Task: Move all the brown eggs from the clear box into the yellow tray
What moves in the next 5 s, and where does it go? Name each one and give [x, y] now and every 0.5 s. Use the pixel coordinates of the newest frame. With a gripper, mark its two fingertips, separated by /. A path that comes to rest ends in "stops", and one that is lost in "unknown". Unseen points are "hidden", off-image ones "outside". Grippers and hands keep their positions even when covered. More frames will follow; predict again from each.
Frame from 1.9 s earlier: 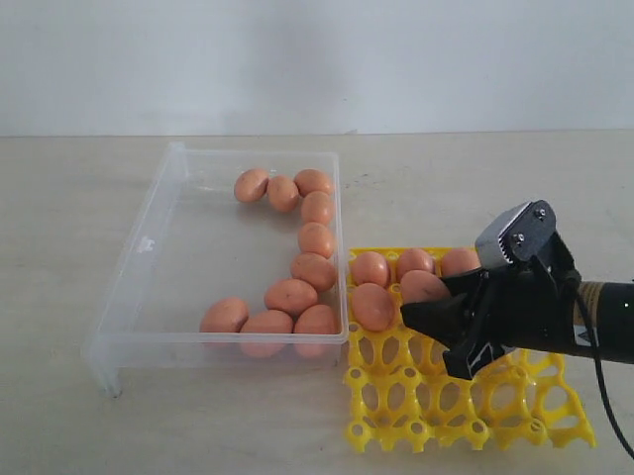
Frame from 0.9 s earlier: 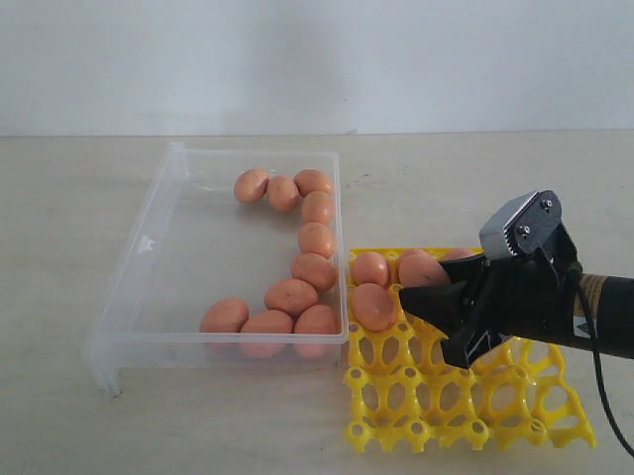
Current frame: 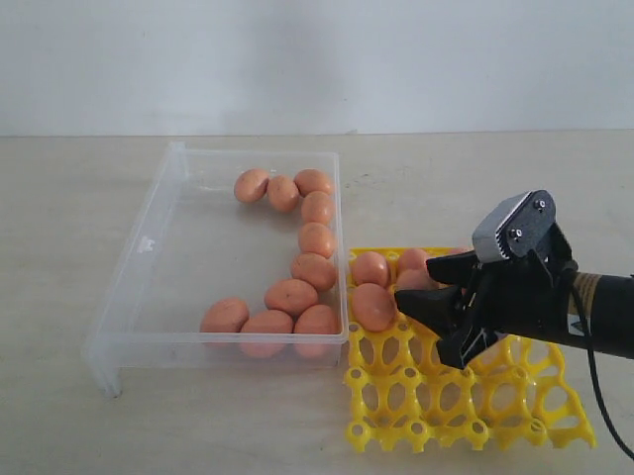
brown egg: [417, 291] [428, 308] stops
clear plastic box: [232, 263] [232, 263] [232, 263] [232, 263] [232, 263] [232, 263] [235, 262] [242, 258] stops
robot's right gripper: [398, 298]/[426, 268] [397, 243]/[432, 221] [420, 157]/[421, 157] [274, 193]/[275, 193] [241, 203]/[275, 179] [255, 225]/[287, 202] [269, 205]/[301, 184] [292, 198]/[312, 190] [297, 200]/[297, 199] [269, 224]/[269, 224] [303, 315]/[309, 307]

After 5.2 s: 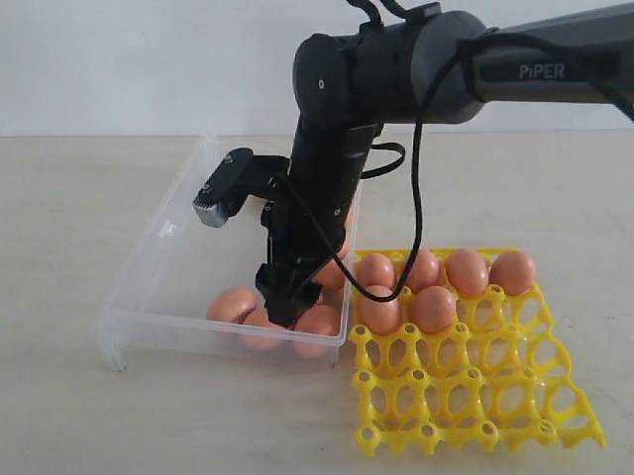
brown egg: [296, 294] [297, 293] [298, 287] [296, 271] [339, 174] [612, 124] [550, 222] [491, 262] [471, 278] [472, 285] [474, 290]
robot's right gripper: [284, 325]/[304, 274] [287, 285]/[293, 252] [289, 316]/[296, 279] [288, 309]/[297, 277] [274, 183]/[310, 163] [563, 109]/[612, 115] [515, 252]/[558, 252] [459, 269]/[497, 263] [442, 279]/[478, 274] [443, 285]/[480, 279] [446, 296]/[482, 287]

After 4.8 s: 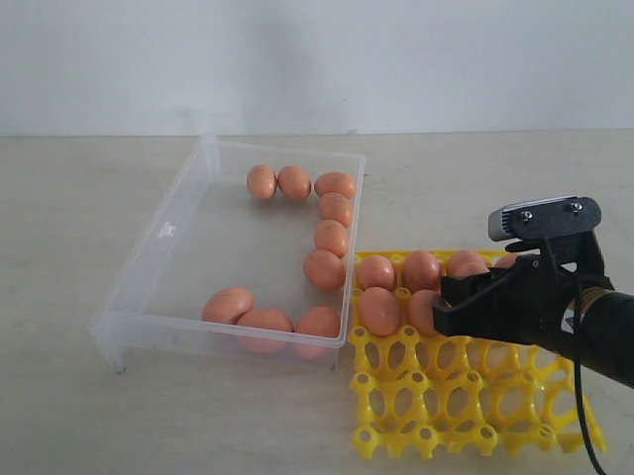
brown egg: [474, 286] [474, 299] [471, 308] stops
yellow egg tray: [463, 355] [456, 358] [451, 359] stops
robot's right gripper: [444, 288]/[480, 280] [446, 302]/[482, 292] [437, 303]/[487, 288] [442, 171]/[493, 162] [264, 99]/[269, 97] [300, 256]/[331, 227] [268, 281]/[285, 240] [265, 234]/[297, 201] [296, 287]/[318, 251] [297, 281]/[320, 248] [301, 297]/[321, 266]

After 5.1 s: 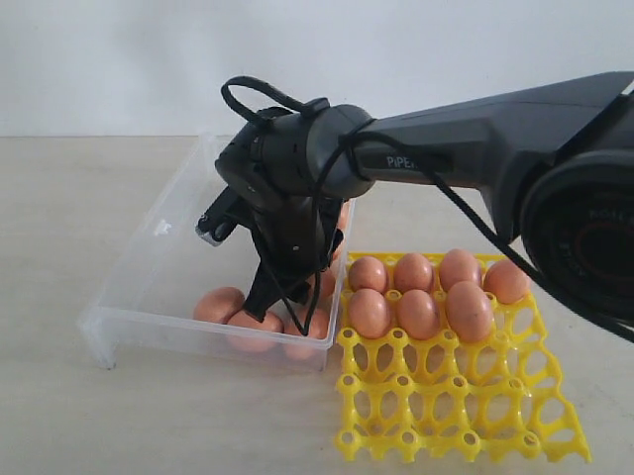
brown egg: [317, 277] hidden hidden hidden [562, 296] [545, 296] [516, 297] [509, 310] stops
robot's right gripper: [301, 296]/[321, 266] [215, 131]/[254, 112] [544, 125]/[587, 126] outside [565, 296]/[607, 297] [493, 303]/[527, 300] [487, 302]/[520, 295] [480, 298]/[521, 289] [510, 114]/[551, 107] [226, 130]/[227, 130] [255, 209]/[256, 209]

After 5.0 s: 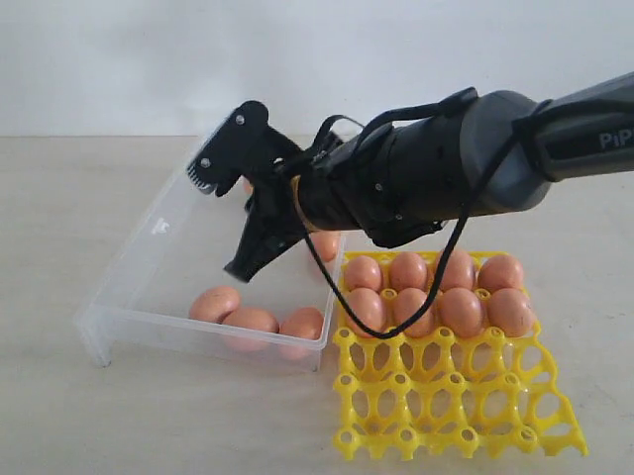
robot's right gripper: [255, 209]/[256, 209] [473, 60]/[474, 60] [627, 25]/[628, 25] [582, 298]/[582, 297] [322, 101]/[322, 101] [222, 196]/[252, 173] [244, 216]/[279, 187] [215, 190]/[250, 171] [218, 186]/[253, 172] [238, 192]/[270, 181] [253, 194]/[279, 186]

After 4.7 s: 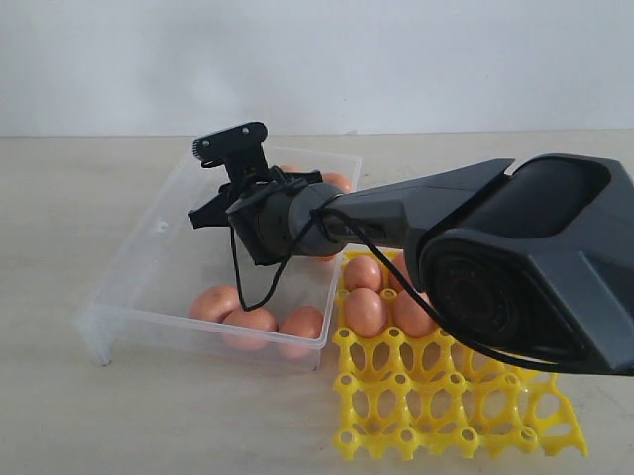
robot's right gripper: [241, 191]/[267, 182] [237, 212]/[262, 202] [212, 203]/[234, 184] [237, 203]/[252, 181] [221, 212]/[237, 190] [177, 222]/[199, 203] [132, 222]/[158, 203] [49, 28]/[91, 17] [195, 43]/[196, 43] [62, 90]/[63, 89] outside

